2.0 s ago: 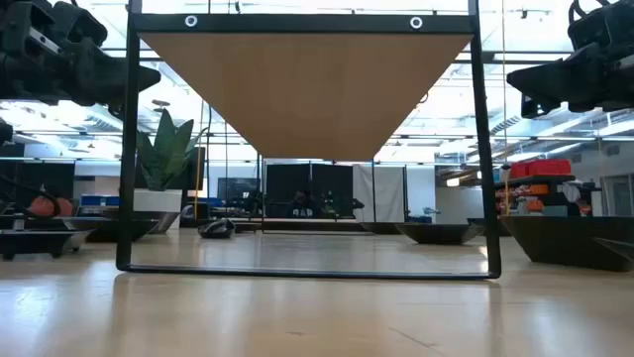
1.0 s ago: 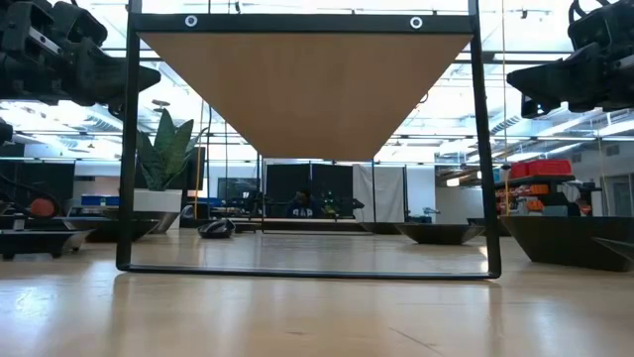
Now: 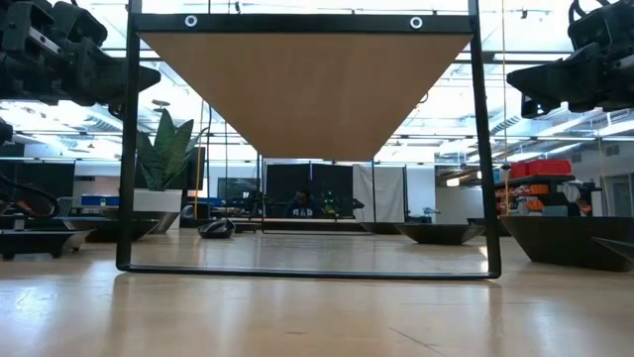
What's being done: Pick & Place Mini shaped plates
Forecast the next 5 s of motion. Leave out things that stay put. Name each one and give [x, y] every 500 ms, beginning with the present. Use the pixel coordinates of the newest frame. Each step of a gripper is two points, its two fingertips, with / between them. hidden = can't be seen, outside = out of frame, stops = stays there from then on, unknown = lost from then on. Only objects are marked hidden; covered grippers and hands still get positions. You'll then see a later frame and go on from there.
left gripper: [160, 75]/[158, 79] [160, 75]/[158, 79] [162, 63]/[160, 67] [166, 40]/[164, 45] [161, 0]/[158, 4] outside outside outside outside outside outside
right gripper: [506, 76]/[508, 81] [506, 76]/[508, 81] [507, 67]/[509, 72] [508, 49]/[510, 54] [514, 3]/[516, 8] outside outside outside outside outside outside

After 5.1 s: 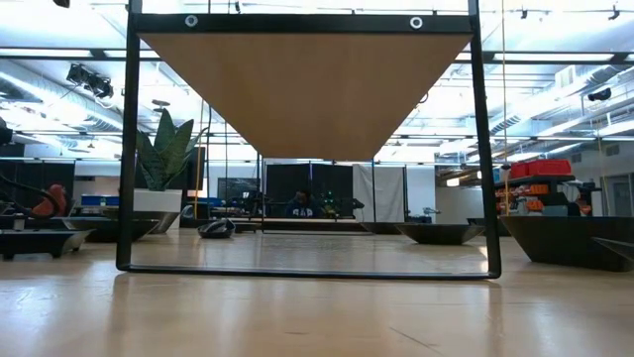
left gripper: outside outside outside [131, 39]/[139, 40] [130, 63]/[141, 66] [128, 104]/[146, 109] [127, 138]/[149, 146] [127, 164]/[147, 172] [127, 190]/[143, 193] [120, 212]/[137, 208] [107, 227]/[127, 222]

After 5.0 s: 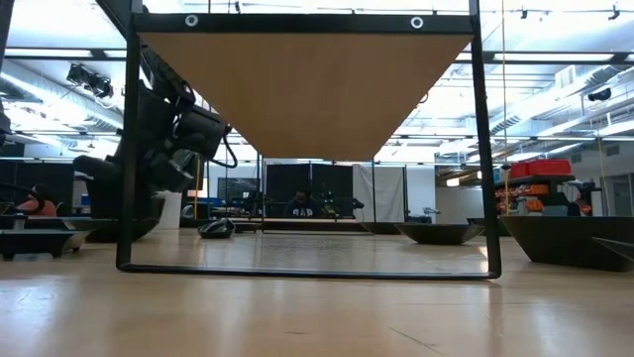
small black square plate: [132, 217] [128, 222] [123, 221] [126, 209] [142, 181] [178, 130] hidden hidden hidden hidden hidden
left gripper: [107, 227]/[127, 222] [101, 229]/[110, 225] [97, 228]/[104, 224] [102, 215]/[108, 211] [120, 185]/[127, 181] [174, 125]/[178, 121] [223, 73]/[228, 70] [262, 63]/[267, 61] [274, 68]/[279, 66] [286, 73]/[291, 71] [289, 79]/[294, 77]

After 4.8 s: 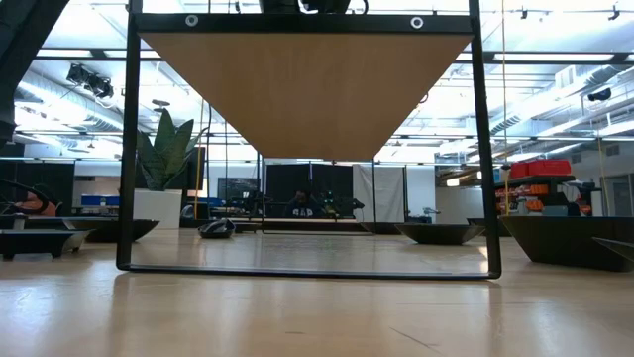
left gripper: [288, 76]/[293, 74] [289, 82]/[294, 80] [291, 87]/[296, 85] [291, 89]/[297, 87] [288, 89]/[301, 87] [285, 89]/[305, 87] [284, 88]/[306, 86] [279, 72]/[302, 71] [265, 56]/[286, 56] [240, 65]/[258, 67] [216, 75]/[230, 78]

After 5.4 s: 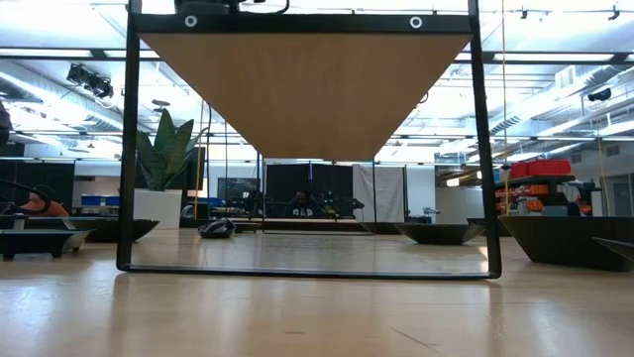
left gripper: [197, 83]/[208, 86] [178, 136]/[183, 137] [181, 162]/[188, 161] [189, 168]/[200, 163] [192, 179]/[207, 173] [194, 191]/[214, 181] [197, 203]/[218, 192] [201, 214]/[222, 205] [204, 224]/[225, 215] [207, 228]/[224, 221] [212, 229]/[222, 224]

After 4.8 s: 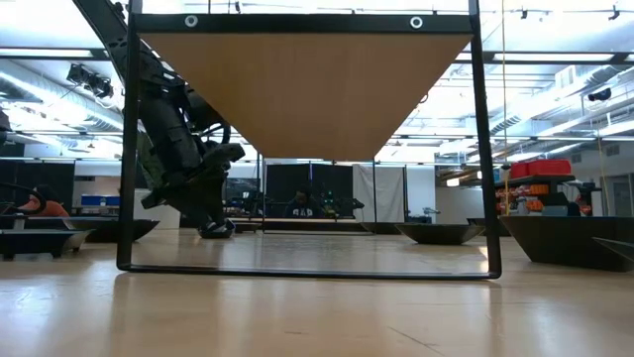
mini glossy black dish: [216, 229] [216, 229] [217, 228] [214, 228] [204, 215] [199, 176] [194, 83] hidden hidden hidden hidden
left gripper: [211, 229]/[223, 223] [214, 230]/[221, 225] [215, 229]/[220, 225] [212, 229]/[217, 225] [205, 218]/[210, 214] [199, 180]/[204, 177] [195, 87]/[200, 83] [228, 72]/[233, 69] [261, 58]/[266, 54] [277, 64]/[282, 61] [280, 71]/[285, 68]

